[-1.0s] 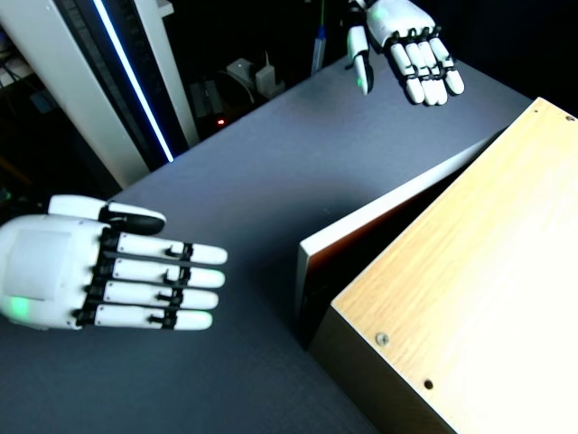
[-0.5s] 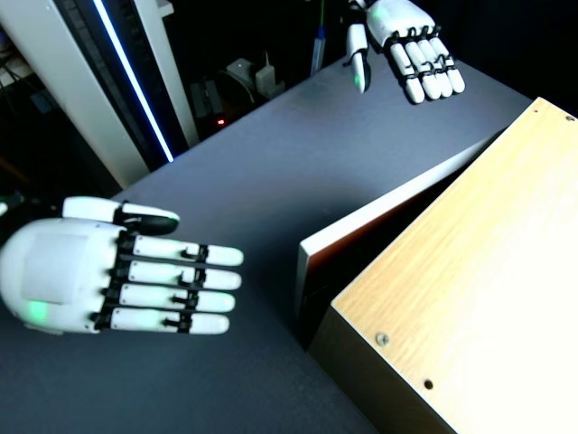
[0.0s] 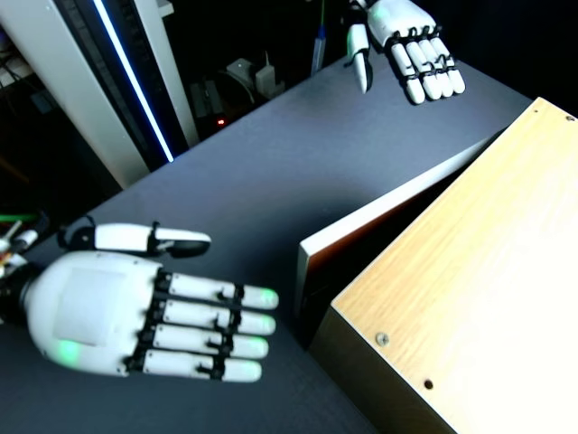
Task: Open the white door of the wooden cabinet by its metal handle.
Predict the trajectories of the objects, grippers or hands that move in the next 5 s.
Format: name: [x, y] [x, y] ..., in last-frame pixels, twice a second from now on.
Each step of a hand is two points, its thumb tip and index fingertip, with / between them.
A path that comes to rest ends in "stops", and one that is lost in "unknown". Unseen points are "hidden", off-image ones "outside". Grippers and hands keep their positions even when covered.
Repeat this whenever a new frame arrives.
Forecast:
white cabinet door with brown inner face: [377, 232] [377, 232] [376, 230] [371, 218] [365, 201] [363, 188] [363, 176] [365, 168] [369, 156] [374, 145] [380, 137]
left white robot hand: [209, 242]/[276, 298] [235, 252]/[306, 304] [244, 247]/[318, 294] [241, 225]/[315, 265] [229, 192]/[305, 221] [222, 177]/[298, 189] [215, 158]/[291, 171] [214, 144]/[288, 150] [221, 128]/[292, 125] [232, 112]/[296, 103] [247, 92]/[304, 79]
right white robot hand: [365, 91]/[419, 101] [364, 92]/[418, 102] [364, 94]/[414, 104] [364, 95]/[413, 104] [364, 93]/[413, 103] [368, 93]/[414, 101] [368, 94]/[412, 104] [371, 92]/[417, 102] [363, 88]/[419, 99] [370, 90]/[418, 98] [378, 91]/[418, 98]

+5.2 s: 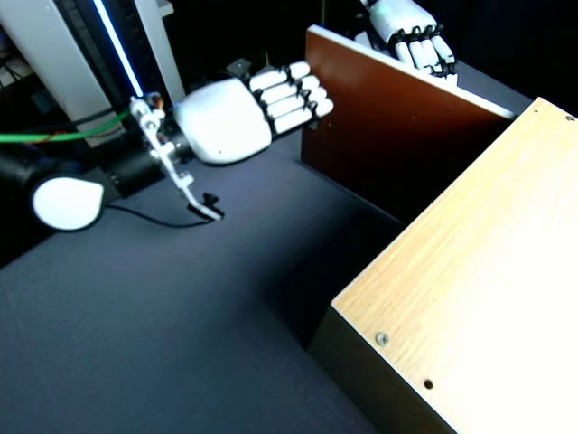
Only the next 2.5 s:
left white robot hand: [253, 83]/[308, 68] [273, 61]/[324, 43] [270, 72]/[329, 55] [260, 94]/[327, 83] [225, 146]/[297, 153] [202, 170]/[268, 184]
right white robot hand: [378, 91]/[418, 98] [378, 90]/[418, 98] [371, 89]/[419, 98] [367, 87]/[420, 97] [371, 83]/[425, 89] [374, 74]/[433, 76]

